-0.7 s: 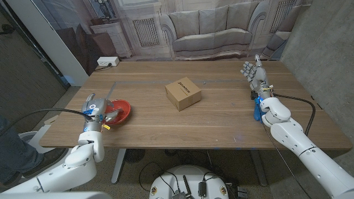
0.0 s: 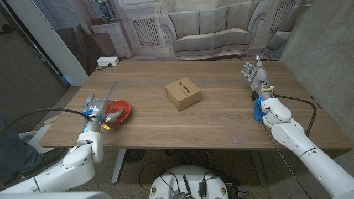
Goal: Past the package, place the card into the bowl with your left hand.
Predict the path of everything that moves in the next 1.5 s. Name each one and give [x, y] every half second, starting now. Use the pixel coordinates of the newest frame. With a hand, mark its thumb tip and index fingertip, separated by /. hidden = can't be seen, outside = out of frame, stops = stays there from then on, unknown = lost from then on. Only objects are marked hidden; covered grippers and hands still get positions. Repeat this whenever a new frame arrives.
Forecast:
left robot hand: [123, 110]/[113, 104] [123, 110]/[114, 102] [123, 109]/[114, 100] [123, 107]/[114, 97]

